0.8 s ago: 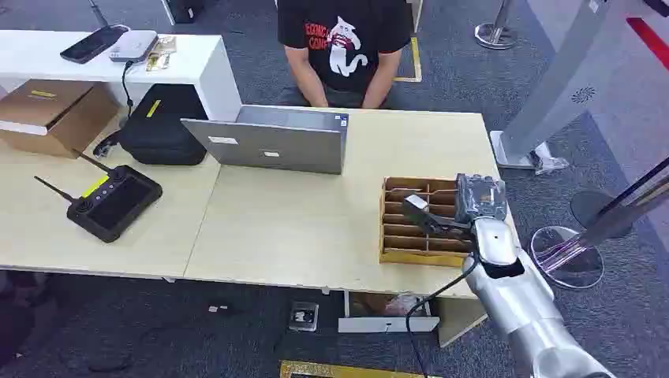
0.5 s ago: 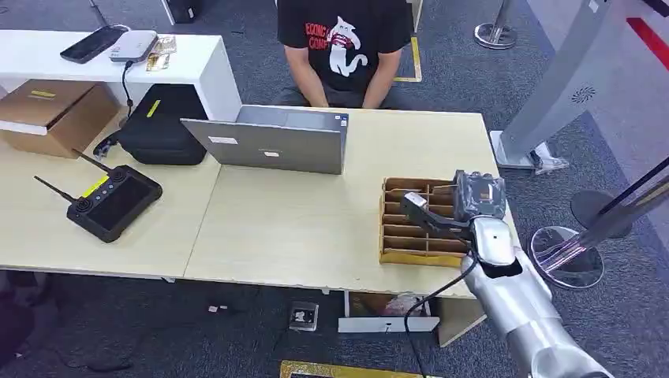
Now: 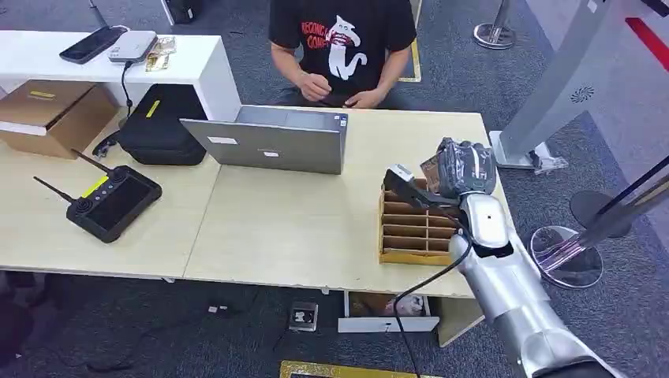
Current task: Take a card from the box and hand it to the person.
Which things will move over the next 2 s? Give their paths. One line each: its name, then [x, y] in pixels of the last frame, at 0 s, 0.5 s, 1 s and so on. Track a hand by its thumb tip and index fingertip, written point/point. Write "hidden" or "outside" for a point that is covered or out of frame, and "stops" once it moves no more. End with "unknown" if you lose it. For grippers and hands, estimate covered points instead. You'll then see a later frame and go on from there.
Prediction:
small printed card: [435, 169] [414, 136] [404, 128] [368, 109] [257, 58]
five-fingered robot hand: [438, 176]/[443, 157] [419, 144]/[425, 122] [409, 136]/[416, 109] [399, 131]/[408, 93] [392, 136]/[408, 66]
human hand on the left: [328, 87]/[329, 92] [296, 100]/[284, 108] [300, 101]/[291, 109] [304, 101]/[298, 111] [308, 101]/[304, 113]
human hand on the right: [346, 102]/[349, 110] [402, 133]/[412, 147] [398, 130]/[403, 144] [369, 115]/[369, 127] [269, 64]/[267, 69]

